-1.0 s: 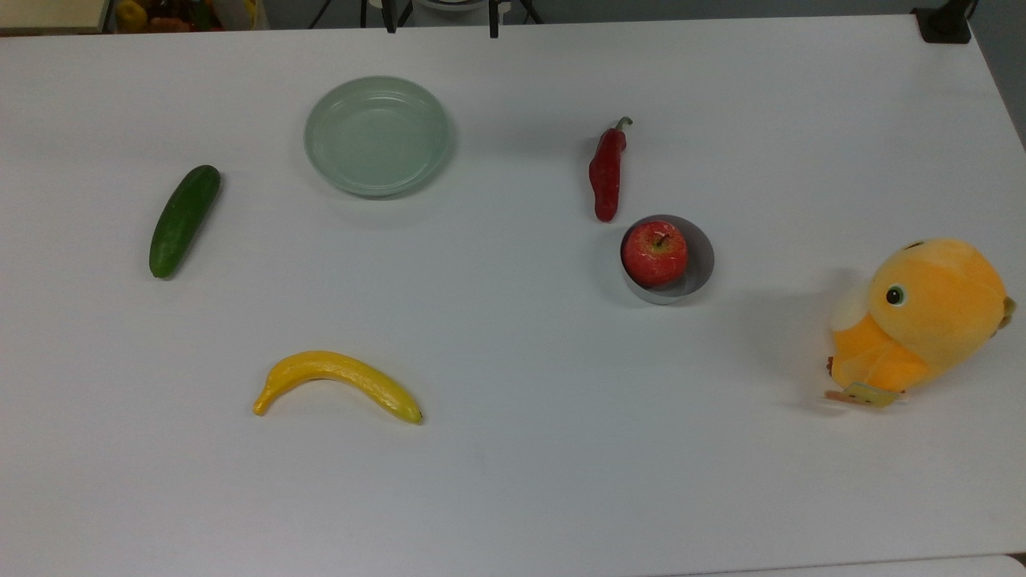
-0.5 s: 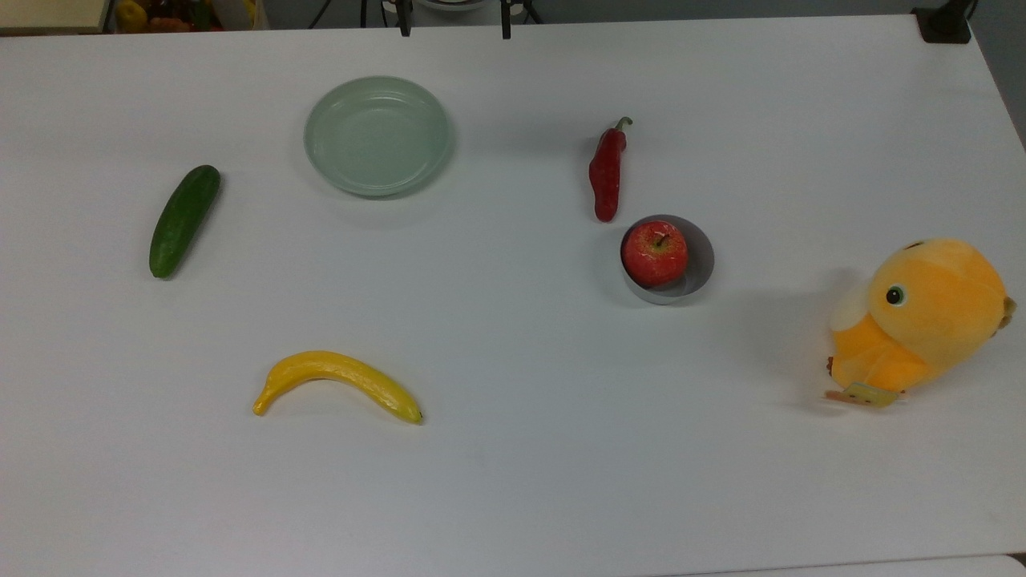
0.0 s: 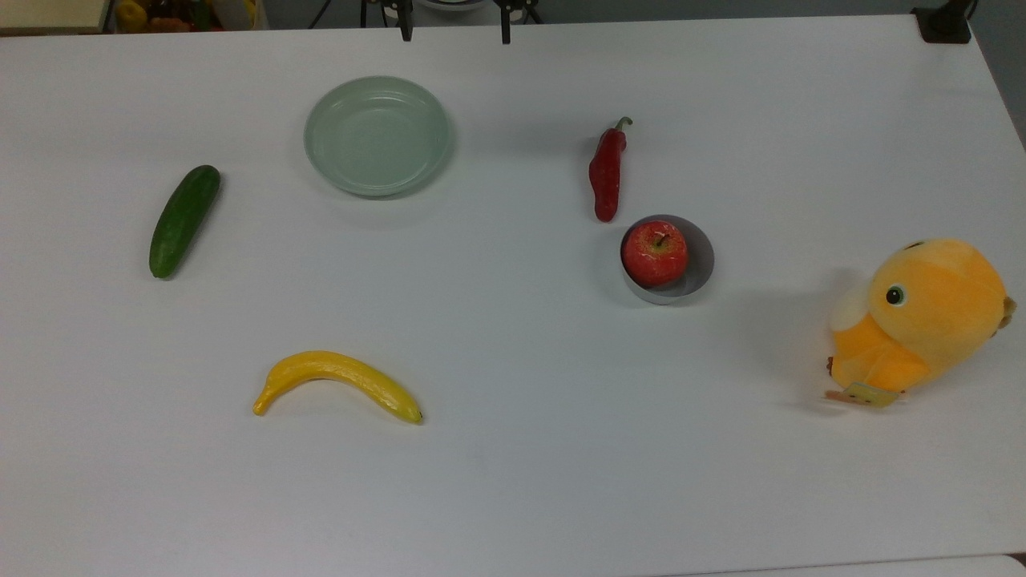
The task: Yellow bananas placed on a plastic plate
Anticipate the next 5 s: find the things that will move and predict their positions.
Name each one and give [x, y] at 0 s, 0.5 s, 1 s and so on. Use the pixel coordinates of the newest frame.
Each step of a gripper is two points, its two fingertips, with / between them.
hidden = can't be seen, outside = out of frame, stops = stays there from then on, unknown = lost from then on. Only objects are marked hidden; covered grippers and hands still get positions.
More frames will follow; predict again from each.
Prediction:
gripper: [411, 34]/[501, 37] [423, 54]/[507, 55] [451, 65]/[532, 62] [469, 82]/[547, 77] [447, 174]/[522, 190] [376, 241]/[417, 291] [345, 284]/[344, 346] [326, 309]/[316, 369] [323, 329]/[315, 380] [326, 349]/[323, 381] [319, 357]/[319, 377]

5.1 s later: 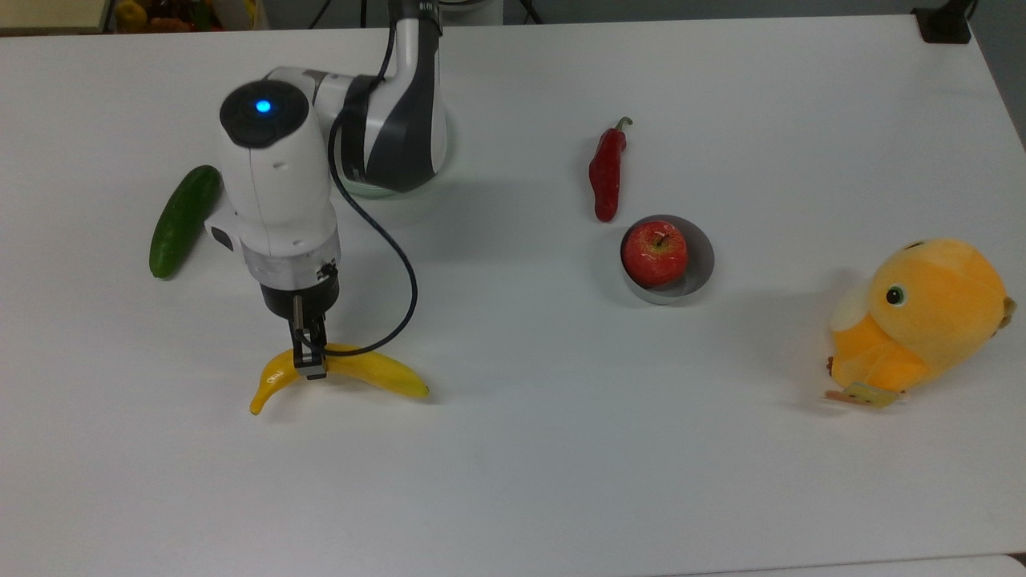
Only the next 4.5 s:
yellow banana: [338, 367] [347, 276] [386, 184] [398, 133] [383, 118] [365, 118] [355, 124] stops
gripper: [316, 355]/[317, 375] [310, 277]/[323, 294] [351, 195]/[376, 202] [374, 157]/[398, 157] [368, 135]/[390, 135] [338, 132]/[364, 134] [315, 117]/[381, 127] [335, 37]/[413, 49] [361, 17]/[446, 26] [366, 35]/[455, 42]

